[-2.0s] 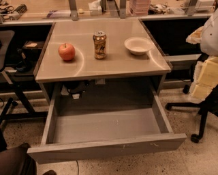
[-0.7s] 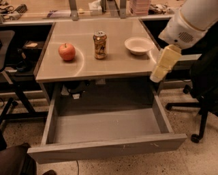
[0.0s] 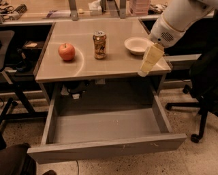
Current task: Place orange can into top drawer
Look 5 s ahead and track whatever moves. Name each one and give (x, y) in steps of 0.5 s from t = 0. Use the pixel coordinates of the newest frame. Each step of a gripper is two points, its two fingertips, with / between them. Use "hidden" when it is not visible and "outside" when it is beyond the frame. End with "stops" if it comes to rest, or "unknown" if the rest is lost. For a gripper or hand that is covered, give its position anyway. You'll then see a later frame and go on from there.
orange can: (100, 45) (100, 45) (100, 45) (100, 45) (100, 45) (100, 45) (100, 45) (99, 46) (98, 46) (100, 45) (106, 49)
robot gripper: (141, 75)/(144, 64) (136, 73)/(139, 62) (122, 64)/(125, 55) (111, 59)/(115, 50) (102, 56)/(106, 46) (95, 54)/(98, 44) (94, 53)/(98, 44) (95, 50)/(97, 45) (96, 49)/(97, 45) (98, 49)/(99, 44) (102, 54)/(103, 49)

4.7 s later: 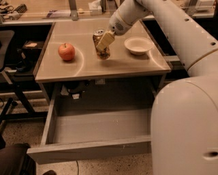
orange can: (101, 44) (108, 52) (114, 59) (119, 67) (120, 75) (120, 88) (120, 95) (119, 96) (117, 100) (117, 102) (116, 105)
robot gripper: (98, 49)/(99, 44) (104, 56)/(105, 51) (111, 64)/(111, 58) (115, 71)/(115, 66) (115, 80)/(115, 73) (115, 92)/(115, 85) (115, 99)/(115, 92) (114, 100)/(114, 94) (112, 103)/(112, 97) (112, 105)/(112, 100) (111, 108)/(111, 102)

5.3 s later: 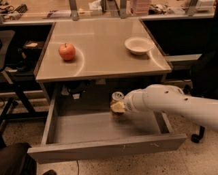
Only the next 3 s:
orange can: (118, 104) (119, 106) (121, 107) (122, 109) stops
robot gripper: (112, 108)/(112, 103) (113, 109)/(113, 104) (115, 110)/(115, 105) (117, 112)/(117, 106) stops

